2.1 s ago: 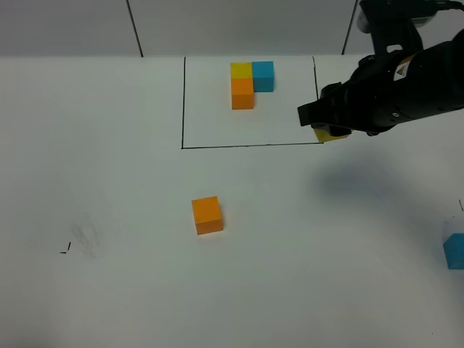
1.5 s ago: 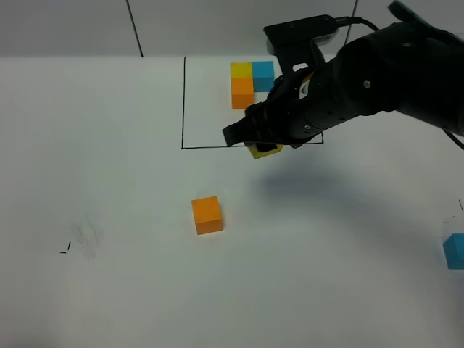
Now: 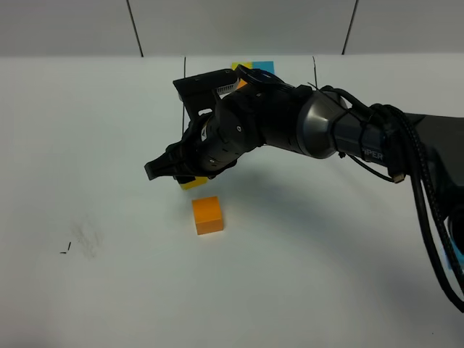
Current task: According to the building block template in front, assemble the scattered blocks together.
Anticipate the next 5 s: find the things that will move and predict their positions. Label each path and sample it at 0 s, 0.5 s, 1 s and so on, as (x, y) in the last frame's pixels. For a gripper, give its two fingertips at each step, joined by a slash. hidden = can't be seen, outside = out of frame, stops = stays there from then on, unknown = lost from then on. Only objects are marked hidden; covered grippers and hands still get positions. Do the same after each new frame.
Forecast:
yellow cube: (191, 172) (193, 171) (199, 170) (211, 172) (208, 174) (202, 175) (198, 179) (200, 189) (201, 193) stops
black robot gripper: (180, 179)/(206, 172) (180, 178)/(208, 172) (184, 178)/(213, 172) (193, 179)/(226, 174) (191, 181)/(223, 176) (185, 183)/(217, 177) (182, 187)/(214, 181) (184, 197)/(215, 189) (185, 201)/(217, 193) (185, 202)/(217, 193) (182, 204)/(222, 192)

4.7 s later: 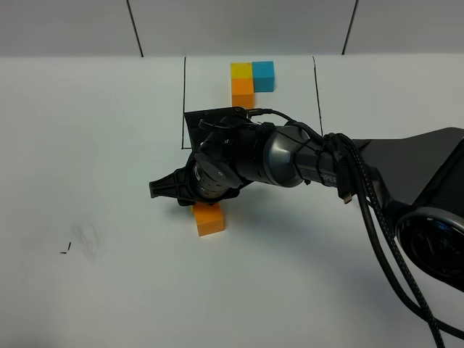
black robot gripper: (185, 202)/(217, 193) (180, 205)/(224, 192) (175, 209)/(232, 192) (169, 192)/(227, 172) (166, 166)/(224, 145) (198, 143)/(254, 124) (240, 134)/(294, 116) (294, 139)/(348, 125) (360, 165)/(418, 155) (411, 210)/(457, 204) (432, 244)/(463, 240)

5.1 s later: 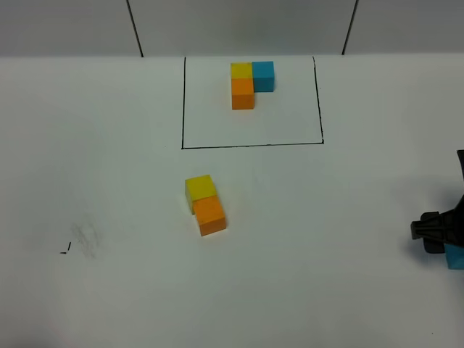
blue cube: (458, 251) (458, 251) (458, 251) (457, 248) (453, 229) (448, 210) (441, 195) (422, 196) (407, 198) (381, 188) (344, 170)
black robot gripper: (434, 249)/(463, 246) (437, 247)/(463, 245) (442, 248)/(463, 247) (446, 246)/(463, 244) (441, 229)/(463, 226) (436, 211)/(463, 208) (429, 198)/(459, 191) (410, 208)/(434, 187) (398, 216)/(414, 185) (375, 206)/(384, 174) (340, 184)/(346, 156)

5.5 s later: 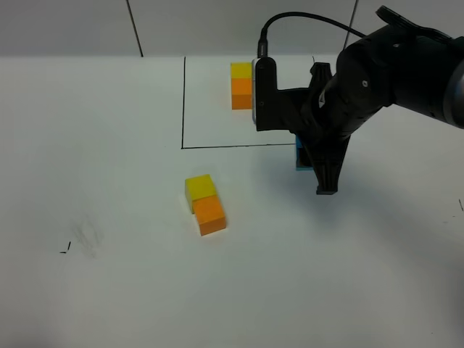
blue cube: (310, 152) (280, 160) (250, 167) (236, 172) (232, 175) (227, 177) (225, 180) (225, 184) stops
black robot gripper: (306, 162)/(309, 138) (278, 170)/(277, 145) (250, 178)/(246, 152) (236, 182)/(231, 157) (232, 185)/(227, 160) (228, 188)/(222, 163) (226, 191)/(221, 166) (227, 194)/(221, 169) stops

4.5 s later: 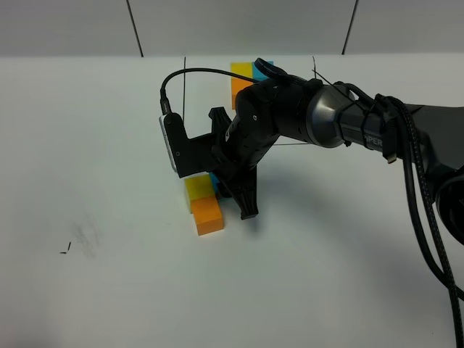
black robot gripper: (225, 194)/(219, 169) (223, 194)/(218, 169) (220, 193)/(215, 167) (221, 194)/(216, 169) (222, 197)/(218, 171) (222, 197)/(218, 172) (226, 209)/(218, 162) (229, 199)/(221, 142) (233, 176)/(227, 122) (234, 161)/(238, 111) (254, 142)/(288, 107)

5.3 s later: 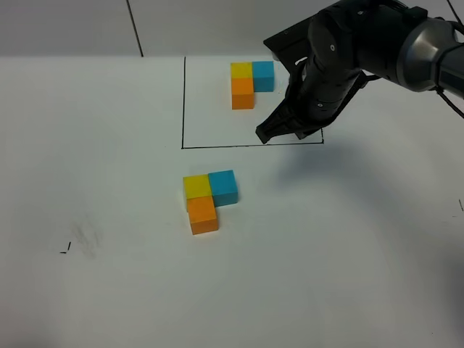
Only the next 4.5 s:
black robot gripper: (276, 136)/(323, 107) (349, 106)/(405, 89) (443, 153)/(460, 138) outside outside outside outside outside outside outside

